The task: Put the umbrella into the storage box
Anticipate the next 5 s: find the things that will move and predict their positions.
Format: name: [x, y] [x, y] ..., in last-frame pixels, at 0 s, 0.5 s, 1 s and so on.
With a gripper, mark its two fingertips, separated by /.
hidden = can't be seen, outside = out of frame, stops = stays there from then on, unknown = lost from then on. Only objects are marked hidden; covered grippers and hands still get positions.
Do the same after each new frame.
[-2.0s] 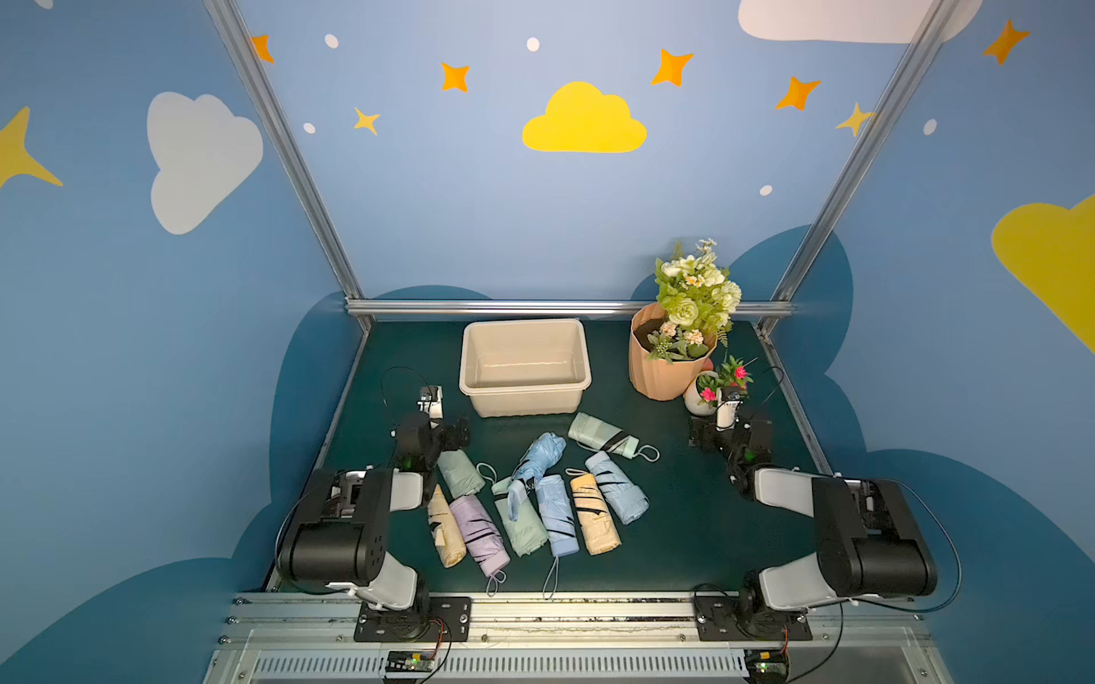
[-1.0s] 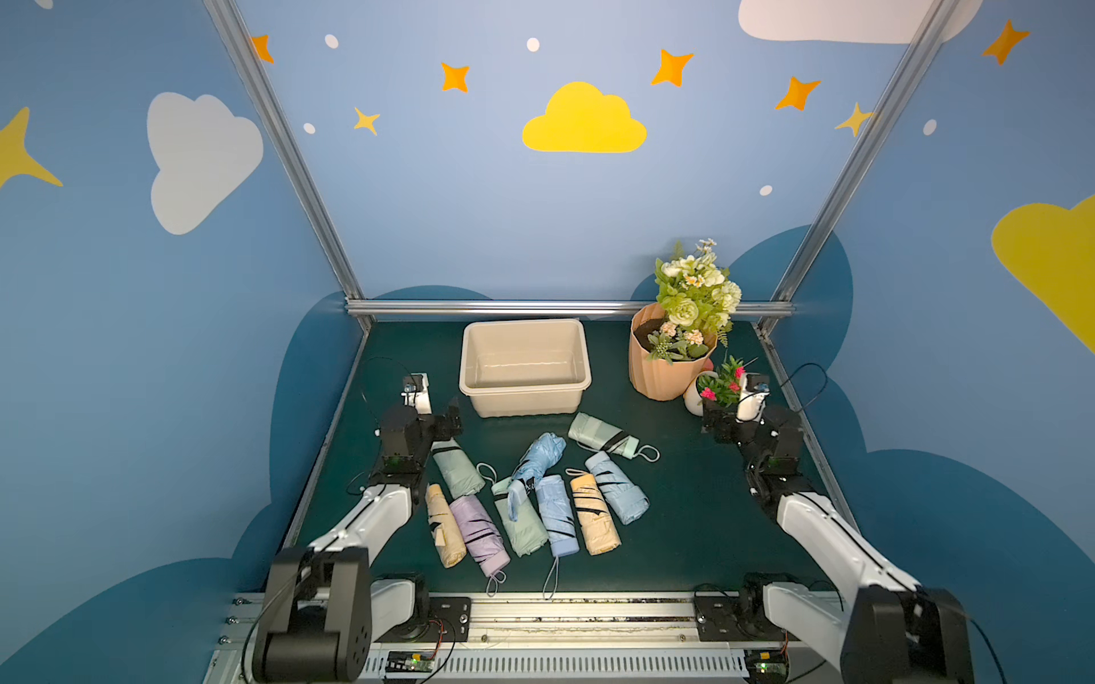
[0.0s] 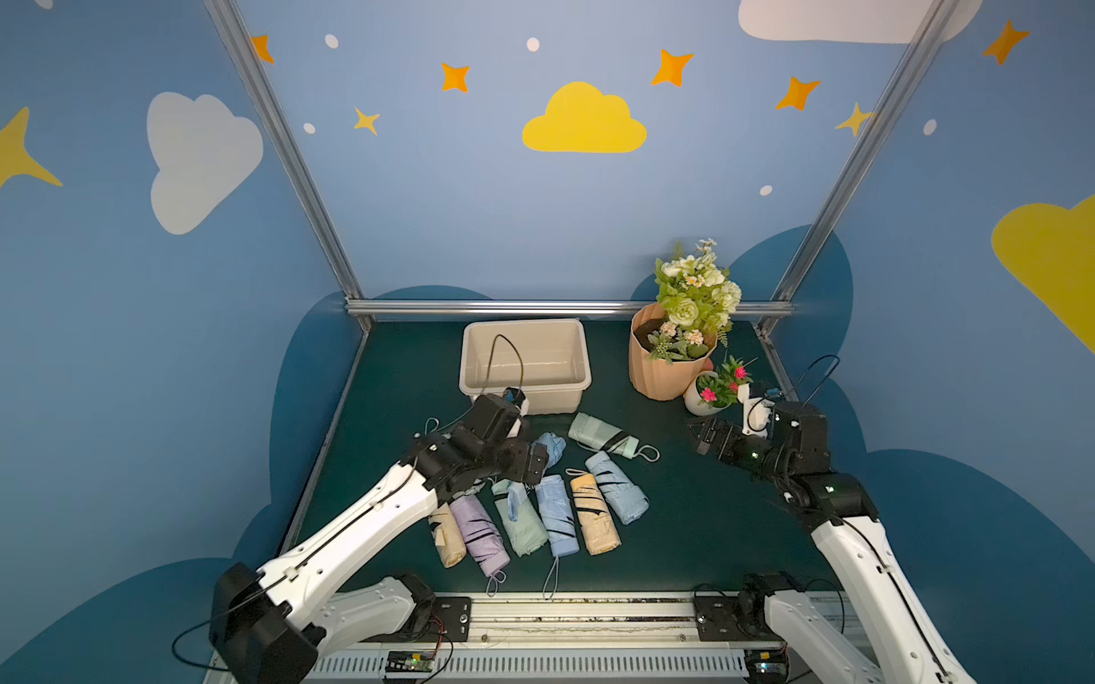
crumpled blue umbrella: [534, 465] [534, 465] [534, 465] [534, 463] [529, 451] [501, 404] [491, 360] [521, 351] [534, 360] stops
left gripper: [542, 448]/[532, 479] [562, 450]/[546, 479] [556, 452]/[541, 478] [549, 456]/[538, 475] [539, 451]/[527, 474] [512, 415]/[503, 433] [515, 366]/[503, 383] [534, 349]/[528, 369] [546, 353]/[541, 373] [541, 342]/[537, 365] [532, 328]/[529, 353]
right gripper: [703, 422]/[700, 451] [706, 426]/[702, 455] [709, 427]/[707, 457] [711, 427]/[708, 456] [708, 426]/[707, 455] [678, 401]/[683, 430] [639, 376]/[651, 405] [642, 382]/[657, 412] [656, 392]/[669, 424] [648, 408]/[661, 439] [634, 426]/[648, 457]

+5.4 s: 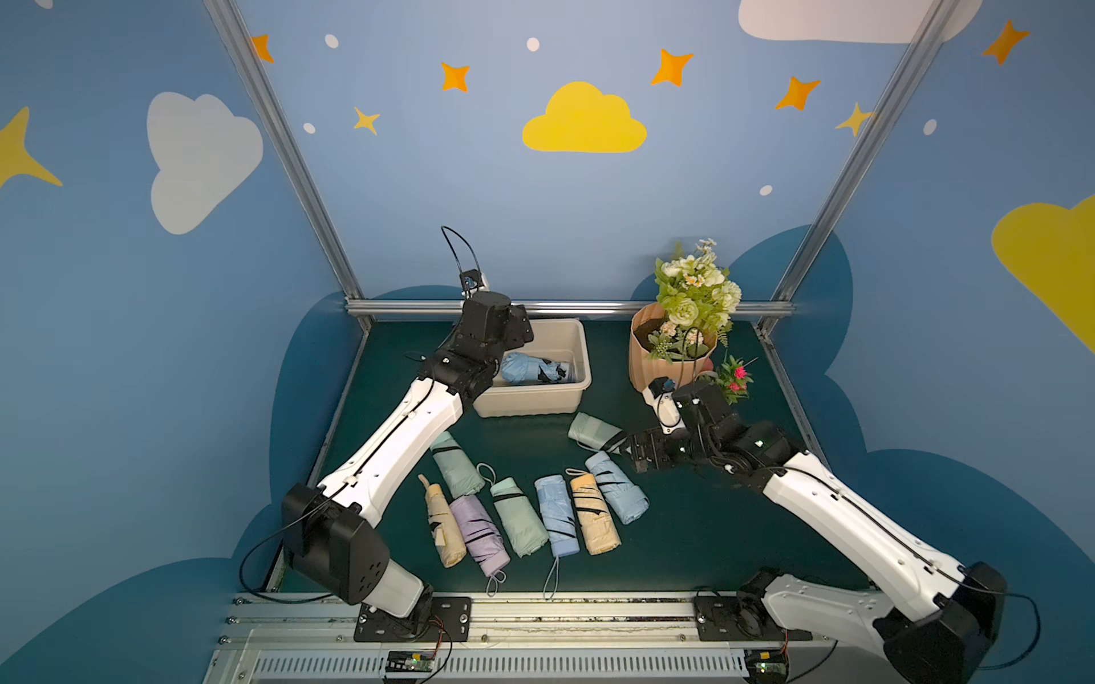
light blue folded umbrella: [618, 487] [618, 487] [618, 487] [618, 488] [616, 486] [607, 431] [575, 354] [548, 352] [530, 362] [531, 380] [536, 381]
left gripper: [525, 316]/[524, 344] [489, 356]/[489, 386] [469, 378]/[466, 406] [458, 386]/[452, 413] [455, 386]/[447, 414] [457, 390]/[447, 417] [453, 393]/[443, 422] [441, 410]/[427, 438] [435, 431]/[418, 460] [444, 443]/[425, 471] [457, 431]/[438, 462]
right gripper: [623, 441]/[638, 470] [606, 479]/[631, 499] [604, 492]/[638, 492] [605, 496]/[636, 486] [604, 492]/[631, 481] [597, 441]/[623, 436] [568, 364]/[594, 363] [547, 363]/[567, 353] [531, 371]/[547, 355] [530, 376]/[546, 362] [530, 355]/[562, 371]

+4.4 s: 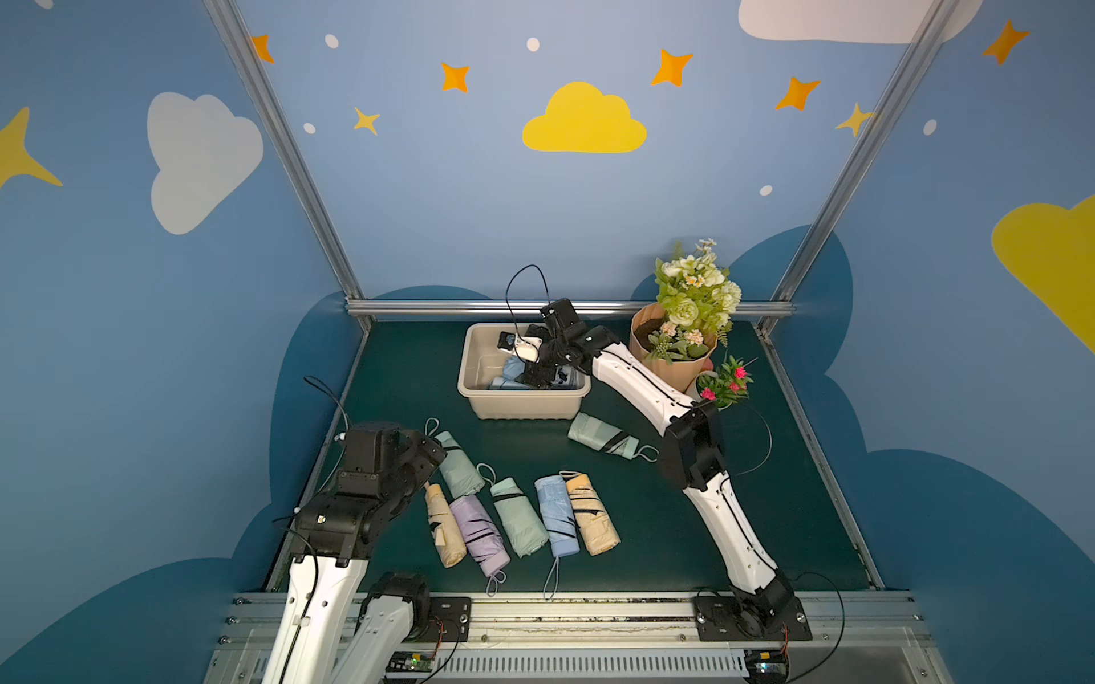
beige folded umbrella: [592, 513] [592, 513] [592, 513] [592, 513] [592, 513] [592, 513] [596, 507] [597, 492] [595, 446] [587, 382] [564, 340]
left gripper: [441, 446]/[423, 474] [455, 431]/[436, 462] [467, 433]/[447, 463] stops
right gripper: [532, 386]/[544, 366] [522, 332]/[554, 347] [564, 448]/[594, 467] [584, 524]/[615, 541] [576, 530]/[611, 537] [575, 525]/[611, 515] [584, 518]/[613, 505] [586, 503]/[614, 492] [586, 458]/[614, 453] [577, 393]/[604, 393] [556, 354]/[583, 350]

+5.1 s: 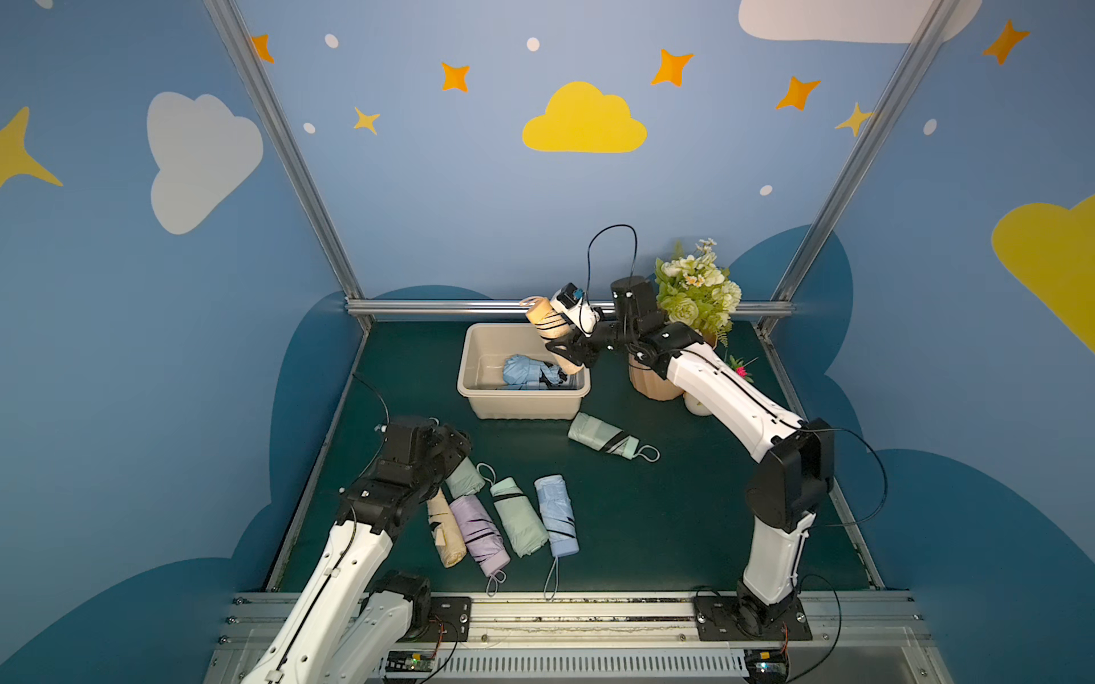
beige folded umbrella: [558, 335] [532, 361] [527, 381] stops
mint green folded umbrella: [520, 516] [520, 516] [520, 516] [520, 516] [520, 516] [520, 516] [520, 516] [520, 516] [520, 517] [517, 516] [504, 475]
left gripper: [467, 441]/[448, 470] [462, 455]/[441, 482] [462, 463]/[440, 491] [482, 456]/[460, 483] [505, 469]/[481, 496] [530, 486]/[500, 516] [544, 492]/[503, 523] [544, 502]/[504, 525] [541, 509]/[505, 527] [534, 509]/[504, 525] [528, 467]/[498, 488]
right gripper: [551, 349]/[577, 344] [532, 373]/[551, 359] [529, 388]/[542, 369] [530, 371]/[557, 379] [559, 402]/[585, 426] [585, 417]/[609, 446] [600, 419]/[623, 450] [605, 424]/[627, 455] stops

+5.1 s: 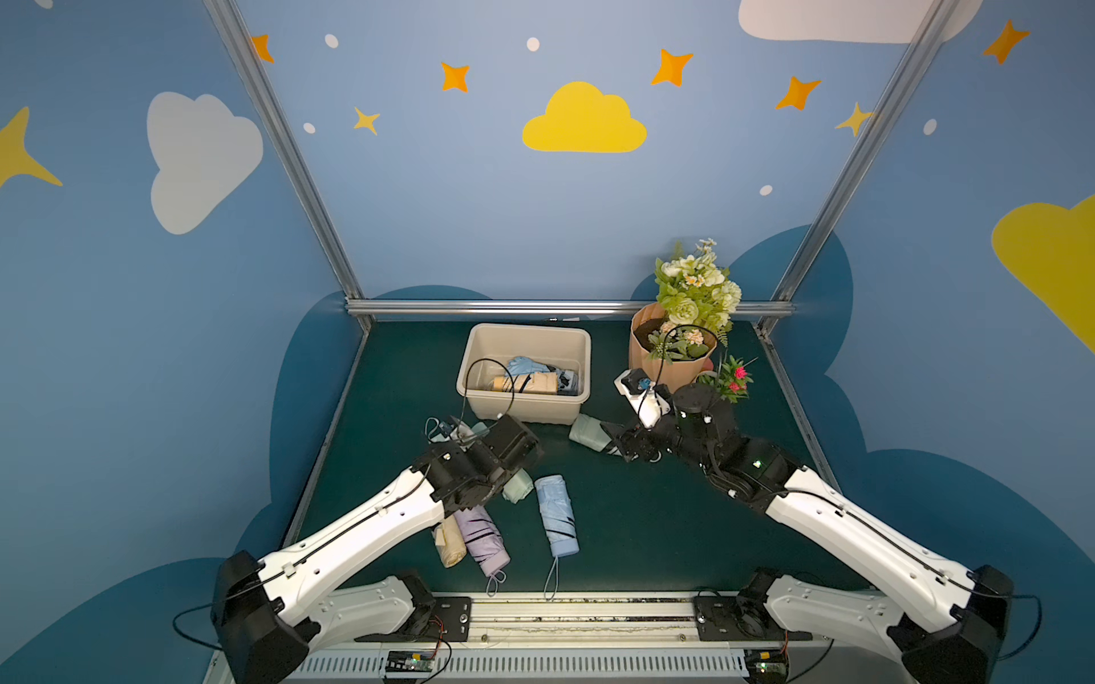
mint green folded umbrella: [501, 465] [505, 374] [539, 357] [544, 371] stops
left gripper: [527, 457]/[496, 479] [520, 366]/[501, 390] [544, 352]/[536, 374] [547, 361]/[539, 383] [541, 344]/[530, 378] [492, 347]/[476, 385] [473, 419]/[451, 453] [505, 483]/[477, 512] [559, 504]/[523, 528] [582, 511]/[540, 524] [576, 518]/[542, 519]
right gripper: [607, 427]/[628, 458] [604, 417]/[624, 448] [616, 407]/[637, 439] [633, 412]/[652, 448] [619, 421]/[642, 455] [589, 452]/[615, 481] [596, 448]/[617, 475] [617, 448]/[635, 476] [635, 457]/[653, 487] stops

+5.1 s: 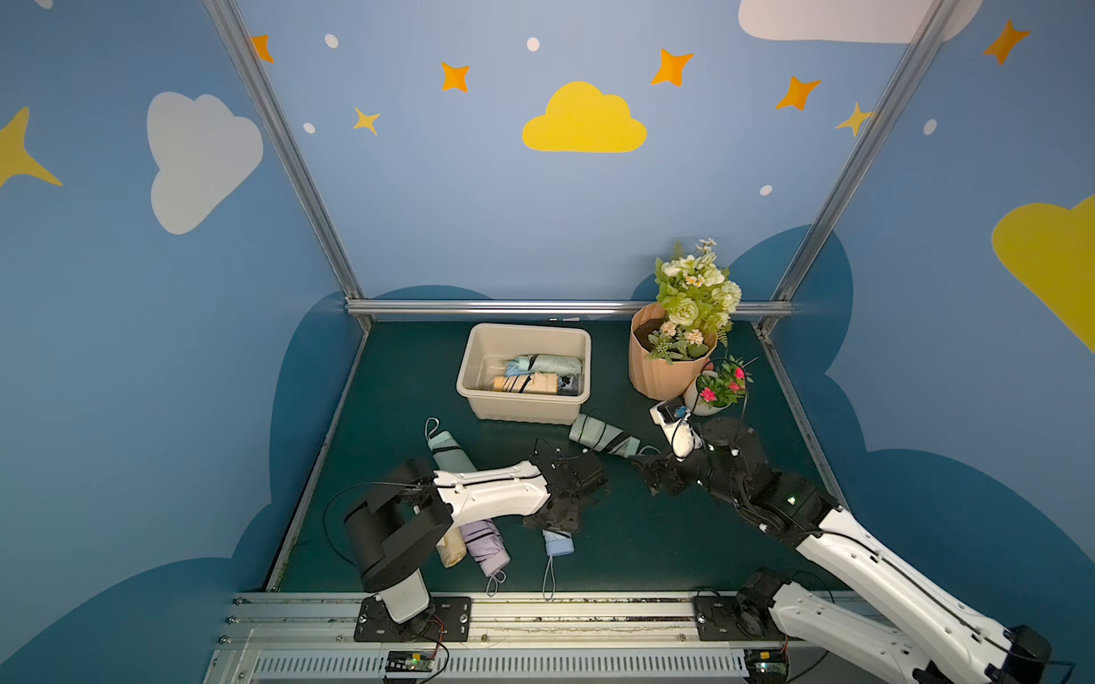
light blue folded umbrella: [558, 516] [581, 522] [598, 528] [587, 530] [587, 530] [587, 530] [587, 530] [587, 530] [585, 516] [573, 455] [559, 378]
left gripper: [575, 518]/[542, 518] [588, 531]/[567, 516] [595, 542]/[584, 514] [579, 545]/[564, 513] [546, 478]/[534, 482] [502, 429]/[502, 458] [470, 436]/[474, 464] [457, 438]/[466, 465] [452, 441]/[462, 466] [451, 449]/[451, 475] [448, 445]/[438, 472]
right gripper: [635, 460]/[654, 492] [641, 442]/[655, 476] [658, 431]/[665, 466] [671, 429]/[676, 465] [634, 464]/[652, 488] [604, 514]/[623, 514] [601, 542]/[600, 513] [599, 547]/[592, 516] [596, 533]/[591, 504] [587, 472]/[587, 444] [566, 398]/[580, 374]

